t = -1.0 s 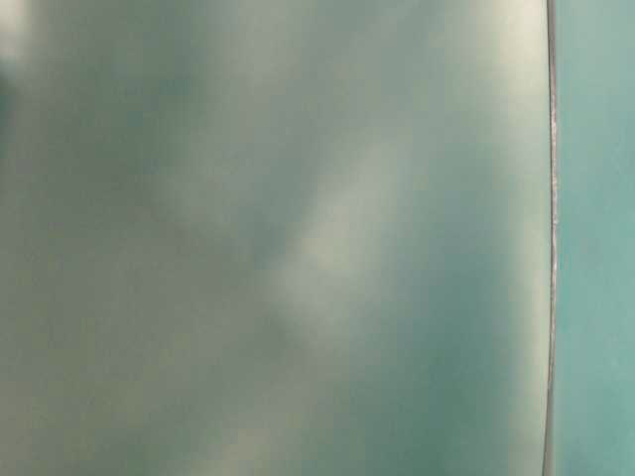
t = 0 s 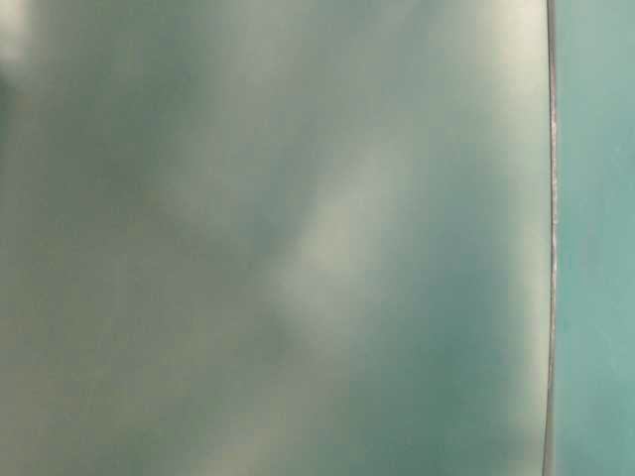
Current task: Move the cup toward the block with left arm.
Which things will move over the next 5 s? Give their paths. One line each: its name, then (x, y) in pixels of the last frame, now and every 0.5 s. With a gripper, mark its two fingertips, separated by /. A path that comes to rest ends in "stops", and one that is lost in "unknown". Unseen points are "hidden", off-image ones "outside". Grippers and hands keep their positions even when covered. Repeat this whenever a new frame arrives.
orange plastic cup: hidden hidden hidden hidden hidden (620, 397) (521, 212) (525, 83) (542, 21) (546, 12) (553, 11)
black robot gripper: outside outside outside outside outside (633, 399)/(633, 382) (559, 200)/(551, 222) (561, 60)/(552, 86) (575, 1)/(565, 16) (575, 0)/(567, 5) (581, 0)/(572, 5)

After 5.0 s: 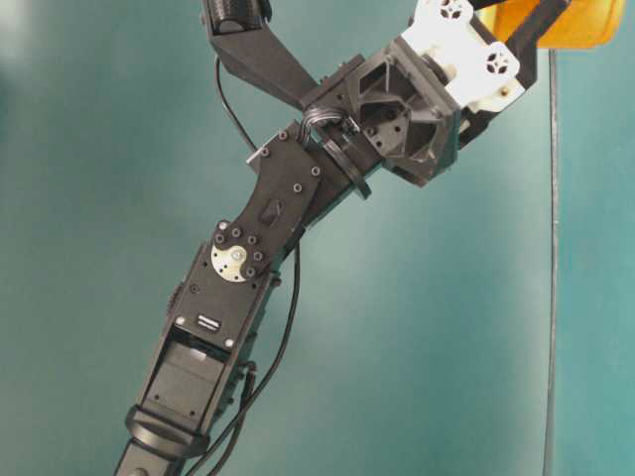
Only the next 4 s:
orange plastic cup: (553, 11) (558, 13) (558, 14) (558, 14) (559, 14) (560, 14) (562, 15) (549, 19) (536, 24)
black robot gripper: (581, 0)/(573, 5) (587, 0)/(577, 7) (587, 0)/(577, 7) (587, 0)/(577, 7) (588, 0)/(578, 7) (588, 0)/(579, 7) (588, 0)/(579, 7) (572, 0)/(564, 10) (556, 0)/(549, 12)

